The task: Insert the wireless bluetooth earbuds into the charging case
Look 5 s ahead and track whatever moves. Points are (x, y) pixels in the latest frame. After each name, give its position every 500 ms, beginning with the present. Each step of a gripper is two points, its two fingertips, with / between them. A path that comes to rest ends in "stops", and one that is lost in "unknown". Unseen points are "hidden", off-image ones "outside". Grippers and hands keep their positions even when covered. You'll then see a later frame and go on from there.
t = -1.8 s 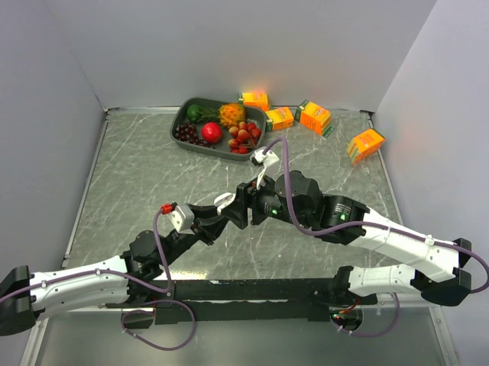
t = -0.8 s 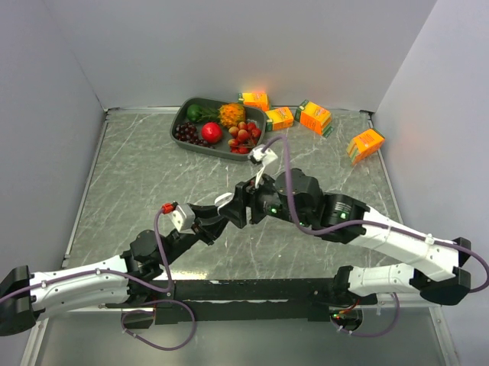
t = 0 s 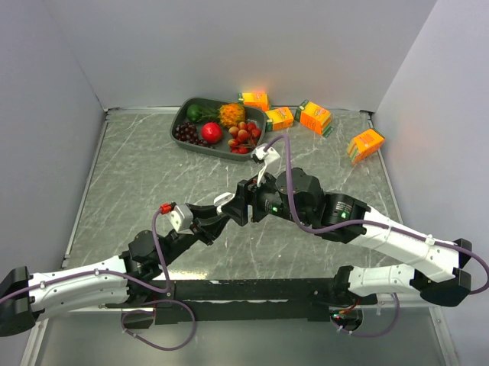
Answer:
small square white charging case: (225, 202) (224, 202) (224, 204) (228, 210) (231, 216) (229, 216) (233, 202) (226, 186) (209, 182) (204, 185) (196, 189)
robot's left gripper: (229, 205)/(234, 211) (228, 204)/(233, 210) (229, 205)/(234, 210) (232, 214)/(236, 221) (234, 218)/(238, 225) (234, 216)/(238, 223) (232, 212)/(236, 218) (224, 181)/(229, 182) (211, 180)/(216, 178) (206, 188)/(210, 187) (187, 193)/(203, 186)
robot's right gripper: (222, 208)/(237, 198) (219, 209)/(235, 199) (218, 212)/(233, 202) (230, 183)/(232, 182) (226, 198)/(227, 198) (223, 206)/(224, 206) (231, 207)/(236, 204) (268, 196)/(279, 194) (264, 202)/(275, 200) stops

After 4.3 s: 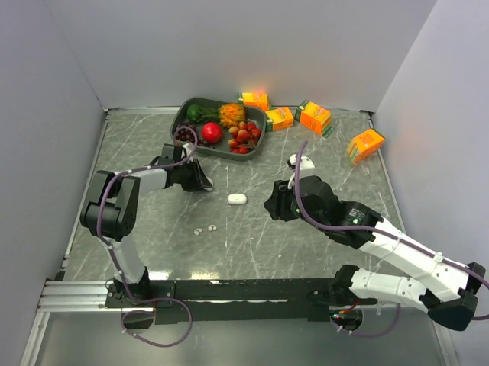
small square white charging case: (207, 184) (199, 187) (194, 190) hidden hidden hidden hidden hidden hidden hidden hidden
robot's left gripper: (207, 188)/(211, 186) (196, 193)/(203, 190) (173, 195)/(193, 186) (174, 192)/(195, 181) (192, 198)/(214, 191) (214, 202)/(237, 193) (225, 202)/(249, 200) (223, 204)/(246, 203) stops
robot's right gripper: (265, 203)/(277, 201) (264, 202)/(277, 200) (261, 203)/(277, 199) (250, 196)/(272, 195) (240, 196)/(261, 194) (265, 192)/(286, 193) (272, 195)/(293, 196) (273, 199)/(294, 199) (275, 199)/(296, 199) (279, 199)/(300, 199) (279, 200)/(300, 200)

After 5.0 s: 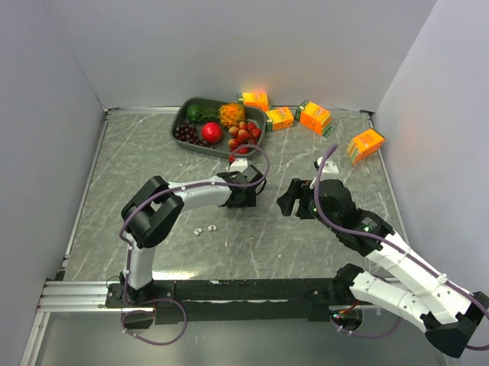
oval white charging case: hidden hidden (234, 207) (236, 215) (238, 223) (236, 221) (235, 219) stops
robot's left gripper: (226, 203)/(247, 203) (225, 205)/(242, 205) (226, 209)/(239, 219) (230, 212)/(241, 231) (233, 213)/(243, 232) (231, 212)/(242, 231) (229, 211)/(241, 230) stops
robot's right gripper: (279, 199)/(300, 200) (279, 201)/(300, 201) (270, 196)/(290, 192) (242, 214)/(260, 202) (234, 219)/(253, 208) (233, 221)/(252, 210) (233, 220)/(253, 209) (234, 218)/(255, 207) (236, 215)/(256, 205) stops

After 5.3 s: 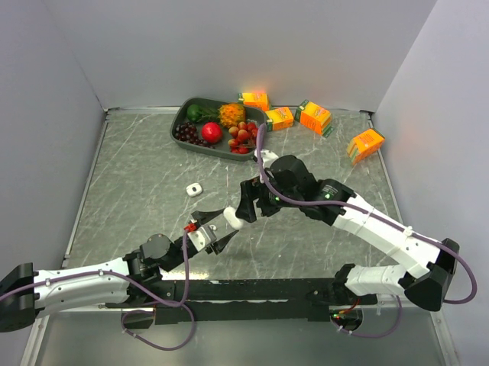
oval white charging case: (233, 218) (233, 217) hidden hidden (281, 162) (282, 162) hidden hidden hidden hidden (251, 219)
robot's left gripper: (226, 211)/(238, 229) (227, 211)/(238, 228) (233, 219)/(233, 219) (228, 212)/(232, 216) (210, 202)/(229, 211) (209, 203)/(228, 211) (209, 204)/(228, 212) (210, 205)/(229, 212) (207, 204)/(225, 211) (194, 202)/(210, 208) (194, 208)/(211, 214)
robot's right gripper: (237, 214)/(256, 204) (230, 219)/(245, 210) (232, 216)/(242, 210) (256, 203)/(274, 201) (274, 182)/(295, 187) (272, 152)/(291, 158) (272, 157)/(293, 160) (274, 164)/(291, 165) (265, 182)/(282, 183) (246, 224)/(258, 212) (245, 225)/(256, 210)

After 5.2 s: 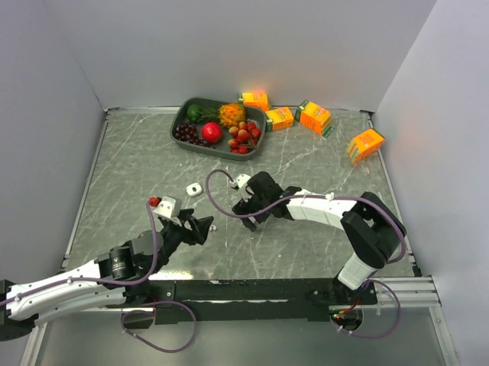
robot's left gripper: (194, 210)/(212, 216) (197, 207)/(219, 214) (222, 205)/(222, 205) (238, 214)/(238, 214) (252, 225)/(252, 225) (236, 203)/(258, 211) (238, 216)/(257, 229) (250, 206)/(269, 220) (248, 209)/(267, 222) (246, 210)/(265, 224) (250, 210)/(268, 224)
robot's right gripper: (245, 225)/(259, 208) (253, 202)/(275, 191) (267, 202)/(287, 197) (269, 204)/(289, 199) (269, 205)/(289, 200) (272, 206)/(293, 199) (274, 205)/(296, 199) (276, 206)/(298, 199) (276, 206)/(298, 199) (279, 208)/(301, 201) (282, 209)/(305, 202)

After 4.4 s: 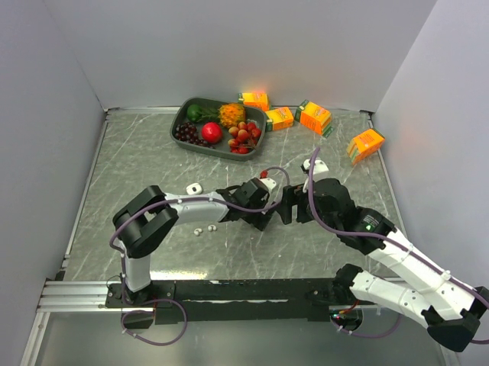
oval white charging case: hidden hidden hidden hidden hidden (235, 223) (231, 219) (228, 216) (226, 216) (224, 214) (222, 212)
robot's left gripper: (246, 210)/(265, 224) (249, 209)/(269, 224) (250, 210)/(269, 224) (251, 213)/(265, 223) (234, 220)/(248, 231) (230, 214)/(241, 234) (228, 209)/(240, 229) (223, 207)/(237, 226) (222, 206)/(235, 226) stops
robot's right gripper: (277, 207)/(299, 200) (282, 209)/(304, 202) (282, 209)/(305, 202) (282, 209)/(304, 202) (271, 195)/(293, 188) (247, 209)/(266, 198) (231, 212)/(249, 199) (222, 217)/(240, 204) (222, 217)/(236, 206) (222, 218)/(231, 211) (222, 217)/(227, 213)

